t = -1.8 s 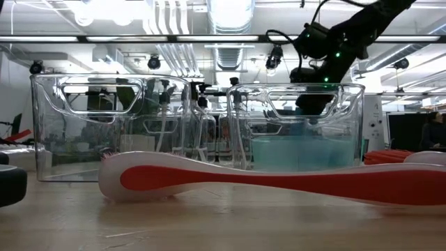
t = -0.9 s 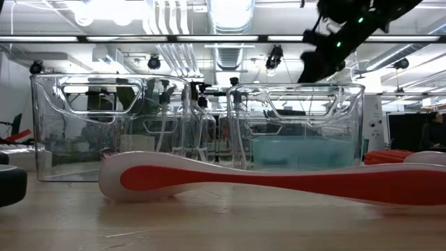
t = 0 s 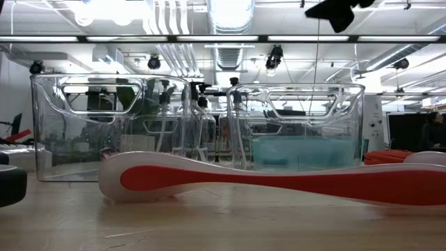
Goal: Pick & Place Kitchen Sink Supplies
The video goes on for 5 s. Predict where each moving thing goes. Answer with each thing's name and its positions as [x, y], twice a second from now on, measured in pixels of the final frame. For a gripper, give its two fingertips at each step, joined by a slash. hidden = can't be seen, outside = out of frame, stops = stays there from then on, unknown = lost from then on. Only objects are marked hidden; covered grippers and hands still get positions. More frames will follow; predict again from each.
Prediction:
red and white dish brush: [436, 162] [436, 162] [436, 162] [436, 162] [436, 162] [437, 162] [438, 158] [394, 15] [334, 1] [299, 53] [287, 90]
robot's right gripper: outside/[306, 16] outside/[353, 22] outside/[439, 57] outside outside outside outside outside outside [262, 53]/[264, 56] [257, 99]/[260, 100]

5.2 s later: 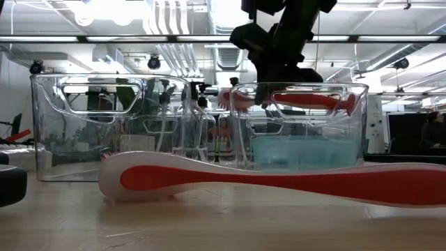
red and white dish brush: [287, 102] [294, 116] [301, 130] [305, 139] [306, 139] [309, 138] [313, 140] [314, 139] stops
clear plastic bin: [299, 131] [302, 131] [305, 131] [307, 131] [309, 131] [318, 132] [320, 132] stops
robot's right gripper: [259, 104]/[262, 106] [265, 116]/[269, 117] [276, 136]/[280, 138] [264, 123]/[275, 128] [267, 129]/[278, 132] [275, 129]/[275, 130] [280, 133]/[280, 133] [278, 123]/[279, 123] [260, 53]/[264, 61] outside [255, 58]/[251, 79]

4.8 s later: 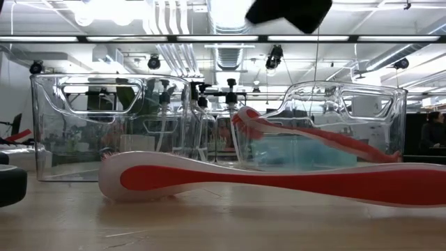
red and white dish brush: [316, 138] [316, 138] [316, 138] [316, 138] [316, 138] [316, 138] [316, 138] [321, 140] [325, 141] stops
red and white dish brush: [282, 180] [282, 180] [282, 180] [295, 98] [308, 17] [314, 39] [318, 88] [320, 109] [321, 127] stops
clear plastic bin: [323, 131] [323, 131] [323, 131] [323, 131] [323, 131] [323, 131] [323, 131] [328, 131] [332, 130] stops
robot's right gripper: outside/[253, 23] [260, 129]/[255, 134] [274, 194]/[269, 188] [265, 150]/[264, 151] outside [281, 37]/[283, 38] [296, 92]/[298, 92] [297, 114]/[300, 114] [292, 124]/[300, 124] [265, 90]/[280, 94] [255, 43]/[268, 51]

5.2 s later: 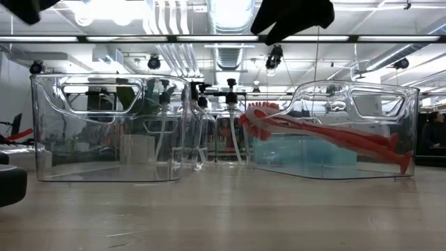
black-handled scrub brush: [6, 185] [6, 185] [6, 185] [14, 160] [8, 68] hidden hidden hidden hidden [118, 24] hidden
clear plastic bin: [111, 128] [111, 128] [111, 128] [111, 128] [111, 128] [111, 128] [111, 128] [111, 128] [111, 128] [111, 128] [139, 130]
robot's left gripper: [35, 11]/outside outside outside outside outside outside outside outside outside outside outside
robot's right gripper: [255, 33]/[267, 43] [254, 19]/[265, 32] [252, 16]/[262, 30] [250, 14]/[262, 29] outside/[257, 16] outside outside outside outside outside/[178, 16] [239, 39]/[243, 44]

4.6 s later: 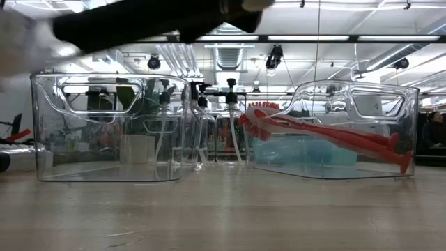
red and white dish brush: [325, 141] [328, 141] [332, 141] stops
red and white dish brush: [322, 129] [325, 129] [328, 130] [329, 130] stops
black-handled scrub brush: [118, 24] hidden hidden hidden [339, 43] [346, 71] [348, 82] [350, 92] [353, 108] [356, 121] [356, 121]
clear plastic bin: [111, 128] [146, 130] [181, 133] [194, 135] [192, 134] [183, 134] [175, 131] [167, 128] stops
clear pump soap dispenser: [232, 129] [235, 137] [238, 145] stops
robot's left gripper: outside outside outside [171, 39]/[169, 31] [182, 82]/[181, 75] [173, 126]/[166, 121] [164, 106]/[154, 84] [165, 54]/[149, 13] [143, 7]/outside [29, 67]/[30, 44] outside
robot's right gripper: [186, 15]/[191, 32] [239, 24]/[243, 31] outside outside [348, 55]/[357, 55] [353, 78]/[363, 79] [351, 85]/[361, 86] [354, 98]/[367, 100] [323, 61]/[340, 67] [308, 24]/[320, 30] [310, 27]/[319, 30]

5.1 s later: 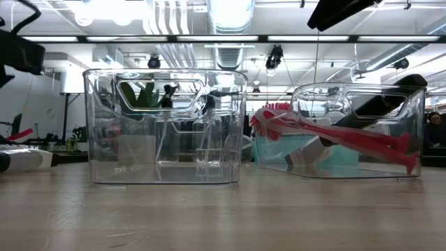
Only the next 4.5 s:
black-handled scrub brush: [7, 160] [14, 160] [28, 146] [49, 82] [70, 6] hidden hidden hidden hidden hidden
robot's left gripper: outside outside outside [39, 84]/[42, 80] outside outside outside outside outside outside
robot's right gripper: [310, 27]/[319, 29] [309, 26]/[318, 28] [309, 26]/[318, 29] [304, 18]/[313, 22] outside outside outside outside outside outside

